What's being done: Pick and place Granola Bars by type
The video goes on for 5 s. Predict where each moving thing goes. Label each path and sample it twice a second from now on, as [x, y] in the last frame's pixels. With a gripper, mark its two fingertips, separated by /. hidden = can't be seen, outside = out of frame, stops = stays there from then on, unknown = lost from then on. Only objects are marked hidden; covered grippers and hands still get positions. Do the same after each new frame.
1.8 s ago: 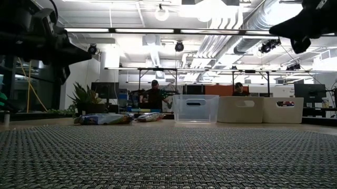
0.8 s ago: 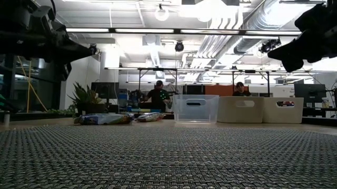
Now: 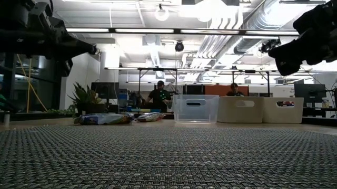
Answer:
robot's left gripper: [93, 49]/[93, 49] [92, 13]/[92, 13] [109, 5]/[109, 5] [119, 37]/[119, 37] [128, 81]/[131, 80] [139, 96]/[149, 92] [146, 93]/[156, 92] [144, 107]/[153, 106] [142, 115]/[151, 115] [141, 115]/[150, 114] [145, 117]/[153, 115]

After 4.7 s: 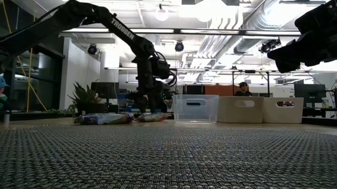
small wrapped granola bar: [146, 117] [146, 117] [146, 117] [148, 112] [154, 100] [168, 63] [187, 19] [200, 7] [203, 5] [207, 16] [219, 52]
robot's left gripper: [144, 115]/[151, 114] [145, 121]/[153, 119] [145, 121]/[151, 120] [144, 119]/[148, 118] [146, 106]/[148, 105] [167, 69]/[168, 65] [191, 18]/[190, 14] [201, 12]/[202, 8] outside [201, 13]/[203, 10] [219, 56]/[221, 52]

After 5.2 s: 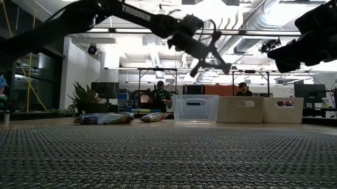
small wrapped granola bar: [226, 68] [224, 81] [222, 91] [223, 92] [222, 92] hidden hidden hidden hidden hidden hidden
robot's left gripper: [225, 69]/[227, 65] [222, 86]/[225, 82] [221, 94]/[225, 91] [222, 94]/[225, 90] [221, 94]/[227, 89] [222, 79]/[226, 73] [192, 64]/[197, 60] [151, 63]/[155, 63] [152, 66]/[156, 66] [146, 89]/[155, 89] [147, 109]/[158, 109]

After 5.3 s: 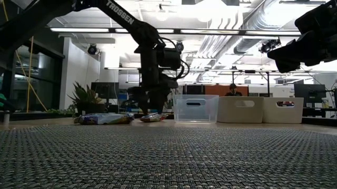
red and white granola bar: [154, 117] [153, 117] [153, 117] [152, 118] [151, 116] [152, 104] [162, 76] [184, 32] [190, 2] hidden hidden
robot's left gripper: [145, 114]/[158, 114] [142, 120]/[153, 120] [142, 123]/[152, 123] [143, 123]/[148, 123] [143, 122]/[146, 121] [143, 108]/[146, 108] [155, 83]/[158, 80] [184, 38]/[184, 32] outside outside outside

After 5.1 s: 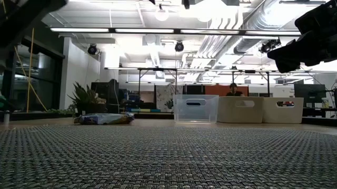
red and white granola bar: hidden [227, 3] [230, 40] [233, 77] [228, 90] [226, 91] hidden hidden hidden hidden hidden
robot's left gripper: outside [224, 12]/[225, 6] [232, 49]/[235, 44] [234, 85]/[238, 81] [223, 95]/[228, 91] [223, 94]/[228, 91] [228, 91]/[232, 87] [231, 101]/[240, 91] [229, 100]/[240, 88] [226, 74]/[236, 62] [188, 57]/[199, 56]

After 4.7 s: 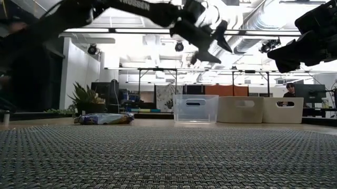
robot's left gripper: [221, 62]/[231, 52] [173, 57]/[183, 58] [143, 62]/[151, 66] [129, 43]/[139, 44] [108, 46]/[119, 41] [108, 83]/[124, 78] [120, 102]/[136, 96] [122, 111]/[139, 106] [120, 114]/[136, 111] [118, 121]/[135, 119] [119, 122]/[132, 120]

